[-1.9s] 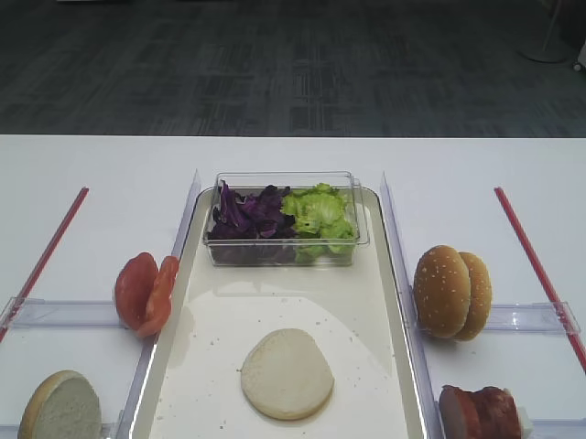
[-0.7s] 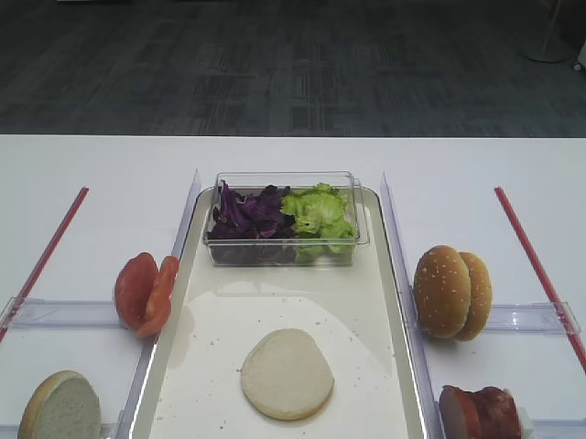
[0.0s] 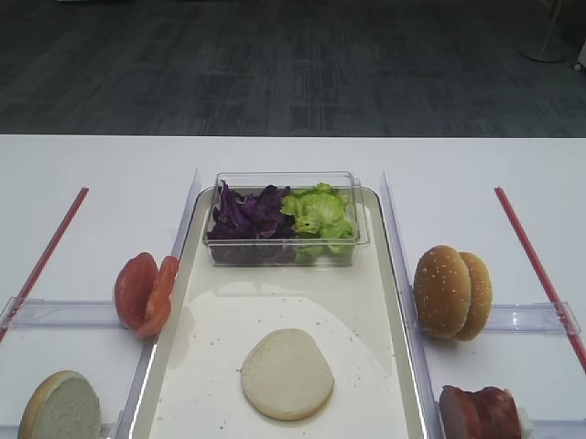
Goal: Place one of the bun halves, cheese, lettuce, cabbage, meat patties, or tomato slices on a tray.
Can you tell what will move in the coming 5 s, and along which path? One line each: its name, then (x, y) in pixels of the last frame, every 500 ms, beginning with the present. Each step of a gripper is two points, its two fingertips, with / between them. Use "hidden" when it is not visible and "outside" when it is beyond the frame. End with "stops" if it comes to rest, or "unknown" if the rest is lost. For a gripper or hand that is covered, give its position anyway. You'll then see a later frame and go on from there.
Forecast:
robot's right gripper: outside outside outside outside outside (567, 182)/outside (523, 157)/(576, 157) (500, 155)/(547, 154) (487, 155)/(534, 154) (394, 152)/(435, 146) (315, 177)/(351, 171)

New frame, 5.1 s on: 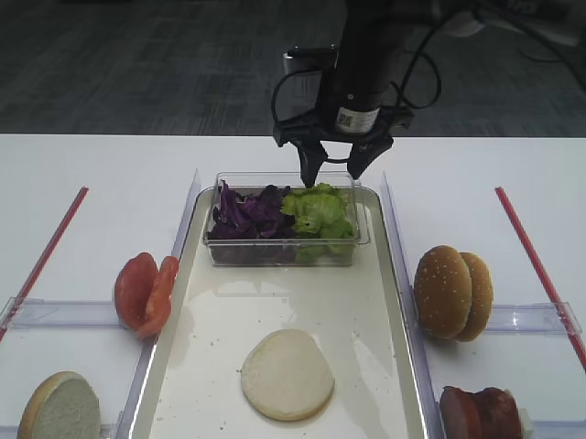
green lettuce leaf: (314, 207) (314, 207) (314, 207) (314, 207) (314, 208) (314, 209) (314, 209) (316, 209) (318, 208) (319, 204) (314, 181)
robot's right gripper: (310, 182)/(346, 176) (304, 187)/(338, 181) (302, 188)/(334, 182) (306, 202)/(335, 196) (310, 202)/(339, 195) (310, 208)/(337, 202) (312, 207)/(334, 202) (316, 206)/(329, 203) (320, 205)/(324, 204) (320, 199)/(323, 198) (312, 166)/(316, 165)

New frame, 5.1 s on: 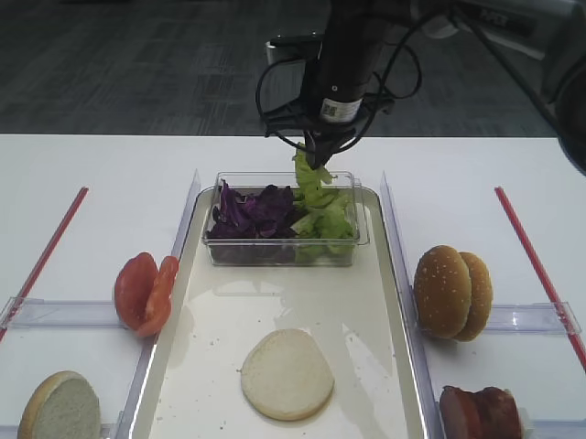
green lettuce leaf: (313, 177) (323, 193) (315, 244) (305, 296) (286, 347) (275, 368) (278, 377) (283, 380) (288, 379) stops
robot's right gripper: (312, 161)/(315, 160) (322, 177)/(325, 176) (316, 228)/(320, 227) (301, 279)/(305, 277) (276, 335)/(280, 332) (259, 342)/(263, 340) (266, 360)/(270, 358) (281, 366)/(285, 364) (273, 371)/(298, 352) (258, 375)/(305, 340) (254, 369)/(305, 338)

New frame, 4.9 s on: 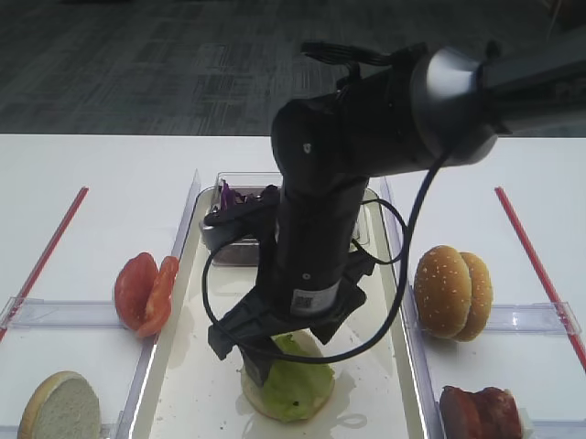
robot's right gripper: (259, 376)/(308, 343) (246, 349)/(298, 319) (231, 303)/(280, 276) (260, 266)/(303, 252) (377, 204)/(416, 198) (490, 177)/(532, 176) (530, 173)/(574, 174) (547, 186)/outside outside outside outside

